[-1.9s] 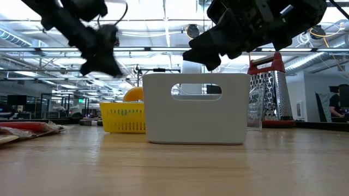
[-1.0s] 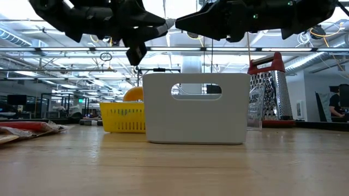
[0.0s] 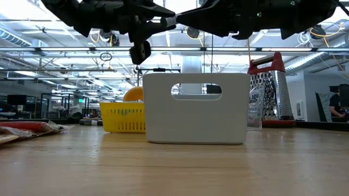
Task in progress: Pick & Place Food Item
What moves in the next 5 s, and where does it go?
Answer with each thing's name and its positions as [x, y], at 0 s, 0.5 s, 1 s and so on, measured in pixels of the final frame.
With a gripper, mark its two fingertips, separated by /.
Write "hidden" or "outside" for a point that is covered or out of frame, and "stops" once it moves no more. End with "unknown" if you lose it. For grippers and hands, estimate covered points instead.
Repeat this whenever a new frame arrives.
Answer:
gray marker with black cap: [172, 21] [174, 20] [176, 19] [193, 53] [205, 76] [213, 89] hidden hidden hidden hidden hidden
robot's left gripper: [174, 24]/[173, 16] [173, 26]/[172, 18] [177, 26]/[176, 13] [161, 40]/[162, 26] [133, 62]/[139, 54] [128, 71]/[134, 65] [125, 75]/[132, 70] [84, 101]/[96, 101] [80, 113]/[91, 115] [80, 118]/[92, 120] [86, 125]/[98, 125]
robot's right gripper: [178, 19]/[176, 18] [177, 19]/[176, 19] [181, 17]/[179, 18] [199, 53]/[196, 53] [215, 82]/[213, 82] [216, 82]/[212, 83] [207, 41]/[202, 47] [223, 17]/[217, 25] [222, 15]/[217, 22] stops

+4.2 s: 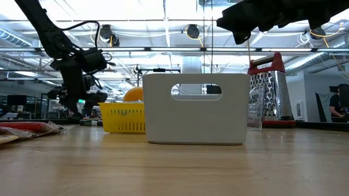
marker with green band: [95, 123] [95, 123] [97, 123] [105, 123] [105, 123] [105, 123] [105, 123] [105, 122] [121, 83] [148, 49] [160, 33]
robot's left gripper: [79, 113]/[91, 115] [82, 120]/[94, 122] [87, 125]/[98, 125] [100, 116]/[111, 114] [100, 117]/[112, 116] [99, 126]/[112, 126] [102, 126]/[110, 126] [105, 123]/[109, 123] [122, 86]/[125, 85] [149, 46]/[150, 42] [155, 32]/[154, 25]
robot's right gripper: [222, 14]/[217, 21] [222, 14]/[217, 21] [222, 15]/[217, 23] [223, 17]/[218, 24] [223, 16]/[217, 24] [222, 14]/[217, 21] [222, 14]/[217, 21] [222, 14]/[217, 21] [223, 17]/[218, 24] [216, 28]/[212, 32] [188, 32]/[186, 28]

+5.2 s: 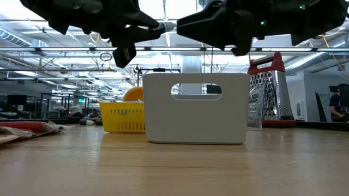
marker with green band: [164, 27] [163, 30] [164, 28] [167, 28] [168, 24] [167, 22] [167, 22] [167, 21] [168, 16] [168, 19] [172, 20]
robot's left gripper: [158, 33]/[157, 25] [158, 34]/[158, 25] [155, 28]/[154, 18] [164, 33]/[163, 23] [162, 30]/[160, 19] [162, 30]/[161, 19] [163, 31]/[162, 21] [161, 28]/[160, 17] [162, 21]/[161, 11] [162, 23]/[161, 12] [162, 25]/[161, 14]
robot's right gripper: [177, 31]/[176, 25] [172, 23]/[169, 18] [174, 20]/[171, 12] [173, 36]/[170, 27] [174, 30]/[171, 26] [174, 22]/[172, 20] [176, 20]/[174, 17] [175, 21]/[171, 15] [175, 21]/[171, 16] [174, 14]/[172, 11] [174, 18]/[172, 16]

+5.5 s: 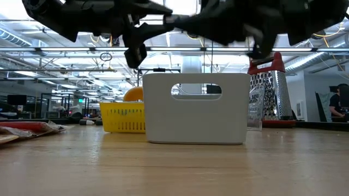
robot's left gripper: [171, 25]/[169, 11] [169, 44]/[166, 23] [127, 63]/[133, 58] [91, 106]/[101, 105] [84, 110]/[92, 111] [86, 114]/[89, 115] [87, 115]/[87, 115] [92, 116]/[92, 116] [91, 118]/[91, 118] [98, 122]/[98, 122] [93, 118]/[93, 118]
robot's right gripper: [175, 25]/[175, 25] [184, 12]/[184, 12] outside/[206, 2] [219, 3]/[214, 12] [218, 3]/[214, 11] [218, 3]/[214, 11] [219, 3]/[214, 12] stops

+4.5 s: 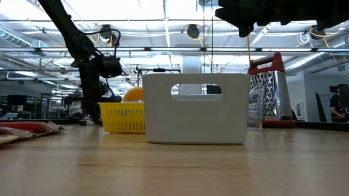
white marker with dark cap: [88, 122] [86, 122] [80, 122] [78, 122] [70, 123] [62, 123] [63, 123] [63, 124] [64, 124] [71, 120] [80, 113]
robot's left gripper: [98, 122]/[98, 122] [93, 118]/[93, 118] [90, 126]/[90, 126] [84, 110]/[84, 110] [76, 124]/[76, 125] [90, 114]/[90, 114] [77, 107]/[79, 107] [51, 115]/[63, 119] [54, 124]/[63, 126] [59, 129]/[63, 131] [72, 120]/[74, 120]
robot's right gripper: [219, 3]/[215, 12] [219, 5]/[215, 14] [219, 9]/[215, 18] [220, 11]/[215, 20] [219, 11]/[215, 20] [220, 13]/[216, 22] [221, 18]/[216, 26] stops

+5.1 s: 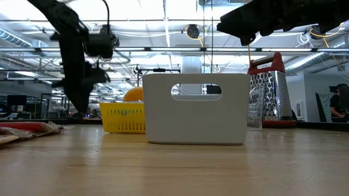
white marker with dark cap: [82, 112] [113, 75] [145, 38] [164, 16] [164, 15] [172, 14] [184, 43] [186, 87] hidden hidden hidden
robot's left gripper: [80, 113]/[82, 113] [130, 59]/[131, 56] [159, 22]/[158, 18] [164, 24]/[163, 20] [163, 24]/[162, 20] [164, 30]/[163, 21] [164, 38]/[167, 27] [161, 47]/[166, 36] [139, 78]/[149, 73] [129, 113]/[142, 111] [128, 121]/[141, 121]
robot's right gripper: [221, 19]/[216, 26] [220, 16]/[216, 23] [196, 10]/[195, 21] outside/[160, 17] [160, 7]/[160, 12] outside [179, 43]/[177, 46] [178, 71]/[174, 77] [176, 41]/[172, 52] [175, 13]/[173, 24] [176, 18]/[174, 29]

